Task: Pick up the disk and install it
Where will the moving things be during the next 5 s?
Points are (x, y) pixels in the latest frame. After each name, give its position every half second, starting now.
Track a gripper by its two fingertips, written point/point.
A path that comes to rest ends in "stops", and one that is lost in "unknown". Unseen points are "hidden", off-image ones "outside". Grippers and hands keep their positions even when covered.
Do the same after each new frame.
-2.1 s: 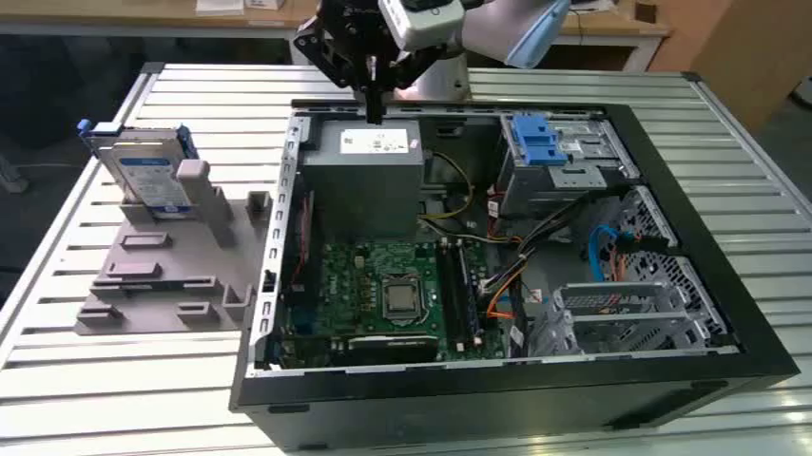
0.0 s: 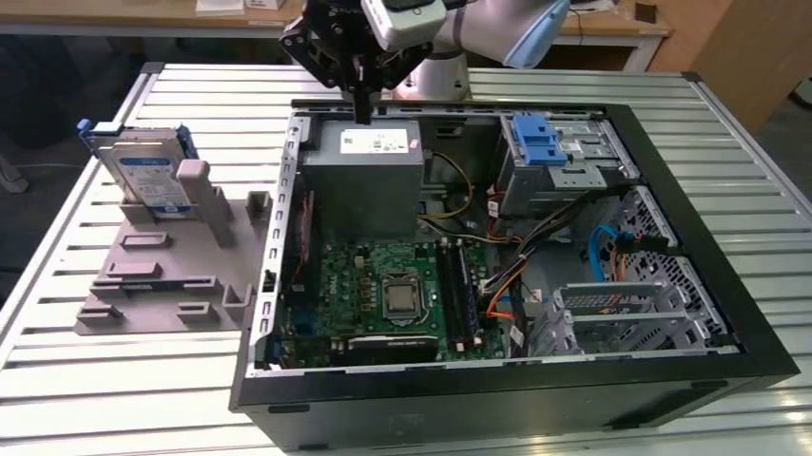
gripper: (368, 123)/(367, 123) (359, 123)/(359, 123) (352, 122)/(351, 122) (347, 121)/(346, 121) (343, 121)/(342, 121) (339, 120)/(338, 120) (333, 119)/(333, 119) (327, 118)/(326, 118) (320, 116)/(319, 116) (314, 114)/(313, 114) (307, 111)/(307, 111)

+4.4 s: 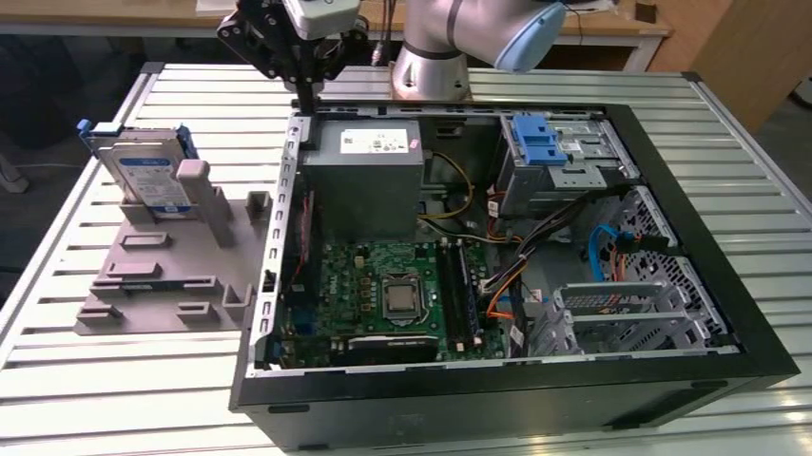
gripper: (315, 114)/(314, 114) (309, 112)/(308, 112) (302, 109)/(302, 109) (296, 107)/(295, 107) (290, 104)/(289, 104) (283, 102)/(283, 102) (277, 99)/(276, 99) (269, 97)/(268, 97) (260, 96)/(259, 96) (246, 95)/(246, 95) (237, 95)/(236, 95)

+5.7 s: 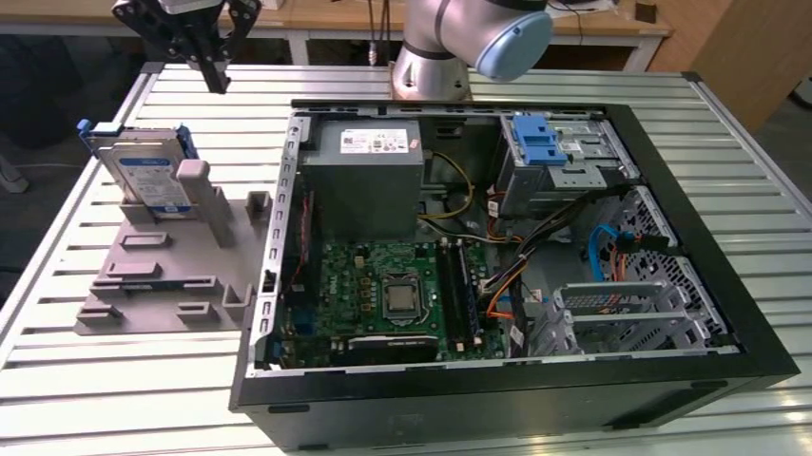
gripper: (225, 94)/(224, 94) (217, 94)/(216, 94) (209, 94)/(208, 94) (201, 94)/(200, 94) (197, 96)/(196, 96) (189, 97)/(188, 97) (179, 97)/(179, 97) (171, 97)/(171, 97) (164, 98)/(163, 97) (155, 98)/(155, 98) (147, 98)/(146, 98)

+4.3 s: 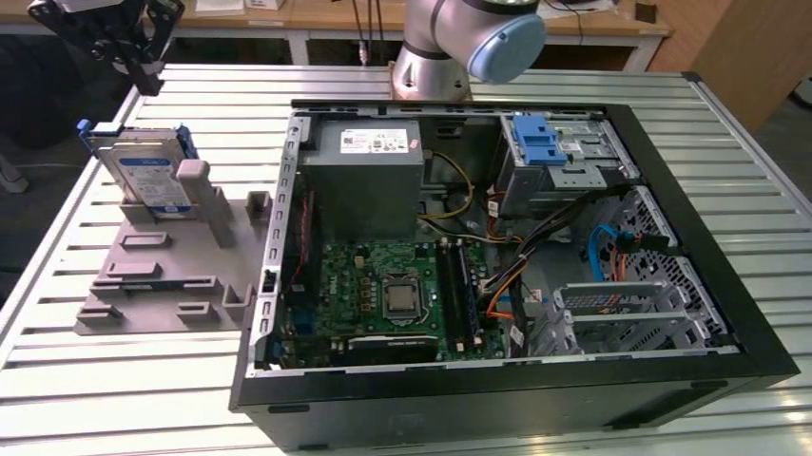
gripper: (159, 98)/(159, 98) (150, 98)/(150, 98) (142, 98)/(141, 98) (135, 99)/(134, 99) (129, 101)/(129, 100) (125, 102)/(124, 102) (117, 103)/(117, 103) (108, 104)/(108, 104) (101, 104)/(101, 104) stops

